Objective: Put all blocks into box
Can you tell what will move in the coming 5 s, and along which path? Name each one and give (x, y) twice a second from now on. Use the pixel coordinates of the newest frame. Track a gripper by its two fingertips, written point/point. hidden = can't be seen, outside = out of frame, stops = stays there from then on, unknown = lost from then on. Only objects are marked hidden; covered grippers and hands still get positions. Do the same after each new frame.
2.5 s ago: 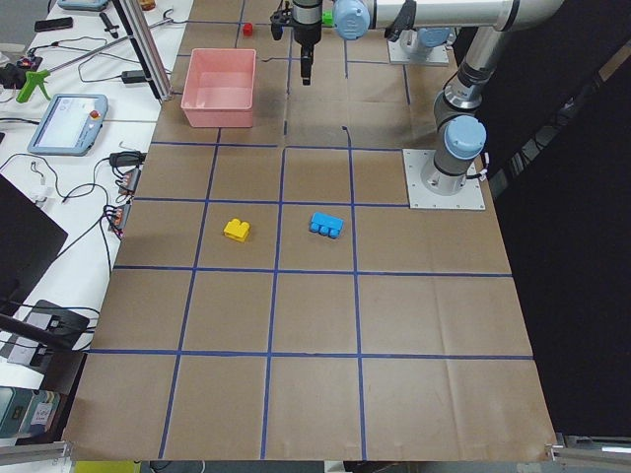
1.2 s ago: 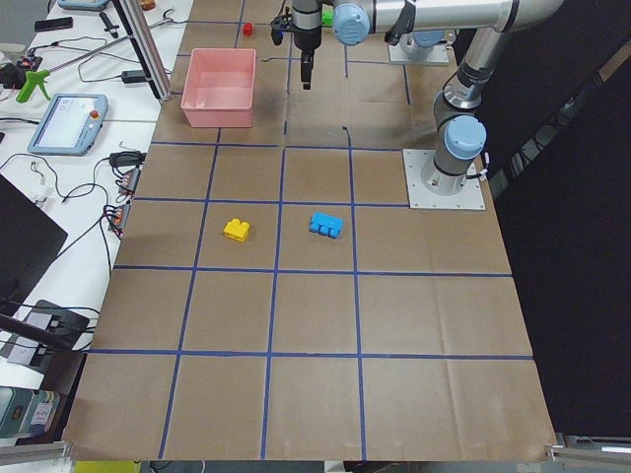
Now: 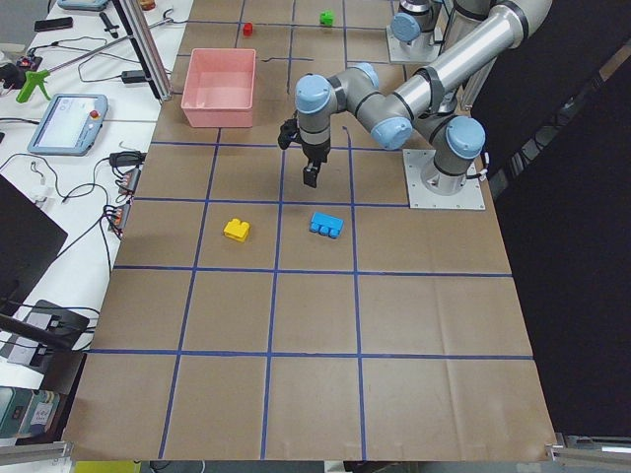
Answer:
blue block: (326, 225) (326, 225) (326, 225) (326, 225) (327, 222) (327, 220) (321, 208) (298, 175) (275, 142) (254, 118) (232, 102)
robot's left gripper: (314, 184)/(323, 162) (315, 224)/(325, 201) (320, 232)/(330, 209) (323, 235)/(333, 212) (324, 235)/(333, 214) (327, 230)/(331, 221) (326, 226)/(328, 222) (317, 215)/(319, 211) (280, 167)/(281, 163) (243, 113)/(243, 109) (212, 82)/(211, 78)
robot's right gripper: outside outside (328, 6)/outside (325, 17)/(327, 6) (325, 20)/(327, 10) (326, 22)/(328, 13) (326, 22)/(327, 15) (317, 7)/outside outside outside outside

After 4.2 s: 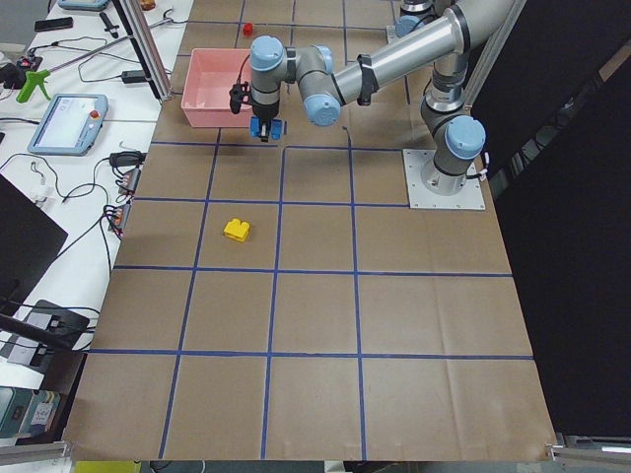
blue block: (266, 128) (245, 112) (223, 95) (219, 89) (225, 87) stops
green block: hidden hidden hidden hidden hidden hidden hidden (225, 63) (228, 69) (231, 72) (232, 74)
robot's left gripper: (266, 143)/(266, 139) (227, 97)/(227, 93) (209, 79)/(209, 75) (223, 87)/(222, 70) (222, 112)/(227, 94) (243, 175)/(255, 157) (241, 225)/(257, 207) (244, 235)/(261, 217) (238, 239)/(255, 220) stops
robot's right gripper: outside outside outside outside outside outside (225, 44)/(229, 34) (222, 69)/(226, 57) (223, 63)/(227, 50) (225, 58)/(229, 45) (223, 30)/(228, 17)

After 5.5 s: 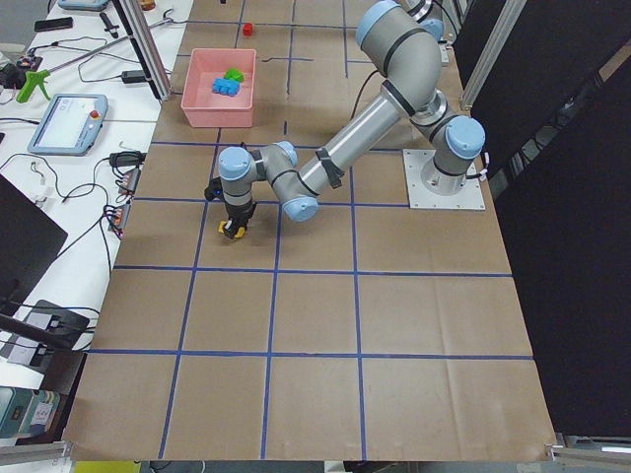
yellow block: (232, 229) (224, 193) (217, 160) (211, 128) (204, 97) (203, 84) stops
red block: (247, 29) (247, 29) (247, 29) hidden hidden hidden hidden hidden (236, 11) (233, 22) (227, 42)
robot's left gripper: (241, 233)/(245, 229) (235, 216)/(237, 213) (228, 152)/(229, 149) (218, 94)/(218, 90) (203, 69)/(199, 60) (208, 75)/(199, 54) (223, 89)/(220, 70) (255, 96)/(260, 79) (280, 95)/(285, 77) (297, 102)/(298, 82) (317, 74)/(319, 49)
robot's right gripper: (226, 5)/outside (240, 8)/outside (248, 17)/(237, 8) (252, 30)/(238, 22) (256, 29)/(242, 22) (258, 30)/(245, 23) (257, 31)/(246, 25) (254, 31)/(249, 28) (249, 22)/(244, 19) (238, 13)/(235, 9) (227, 37)/(226, 32)

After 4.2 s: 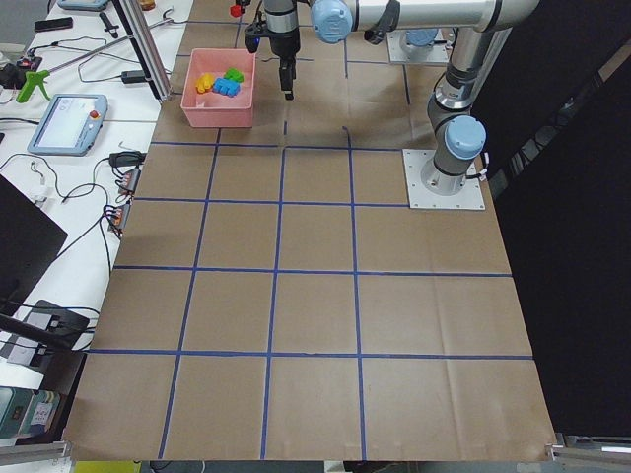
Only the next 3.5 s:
red block: (236, 11) (231, 30) (225, 50) (220, 65) (215, 72) stops
robot's left gripper: (290, 100)/(292, 81) (306, 89)/(308, 67) (316, 82)/(318, 57) (305, 99)/(308, 78) (298, 92)/(303, 72) (297, 88)/(302, 68) stops
robot's right gripper: (245, 16)/(241, 12) (233, 18)/(230, 13) (226, 53)/(227, 48) (230, 73)/(232, 64) (229, 65)/(232, 52) (238, 27)/(242, 14) outside outside

